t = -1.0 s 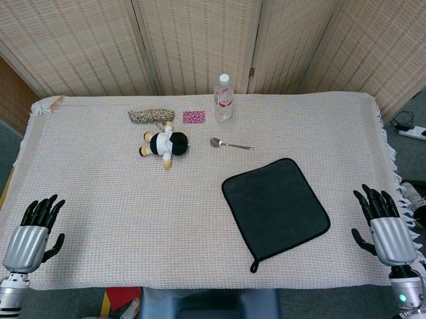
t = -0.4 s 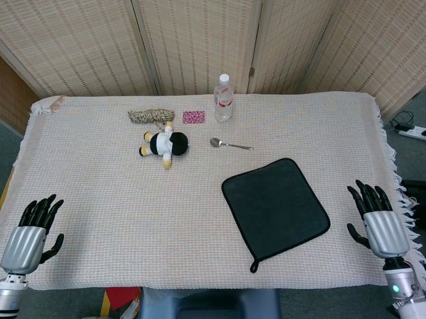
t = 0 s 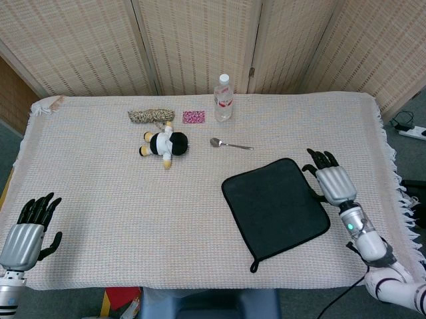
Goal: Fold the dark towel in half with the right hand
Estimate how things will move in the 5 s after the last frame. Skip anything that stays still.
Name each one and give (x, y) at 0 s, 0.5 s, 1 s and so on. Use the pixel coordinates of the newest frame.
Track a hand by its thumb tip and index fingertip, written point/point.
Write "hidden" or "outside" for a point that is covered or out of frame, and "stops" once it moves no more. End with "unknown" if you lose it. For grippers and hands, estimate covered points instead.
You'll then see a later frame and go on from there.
dark towel with yellow underside: (275, 207) (275, 207) (275, 207) (275, 208) (275, 210) (278, 216) (281, 222) stops
left robot hand: (59, 233)/(61, 199) (54, 231)/(53, 196) (51, 229)/(49, 195) (50, 228)/(49, 194) (51, 228)/(50, 194) (55, 230)/(54, 196) stops
right robot hand: (311, 191)/(303, 170) (269, 174)/(262, 161) (260, 175)/(254, 164) (261, 175)/(257, 168) (265, 179)/(262, 175) (280, 202)/(278, 198) (299, 230)/(295, 225) (300, 241)/(296, 235) (302, 243)/(293, 231) (310, 241)/(293, 213) (302, 247)/(283, 218)

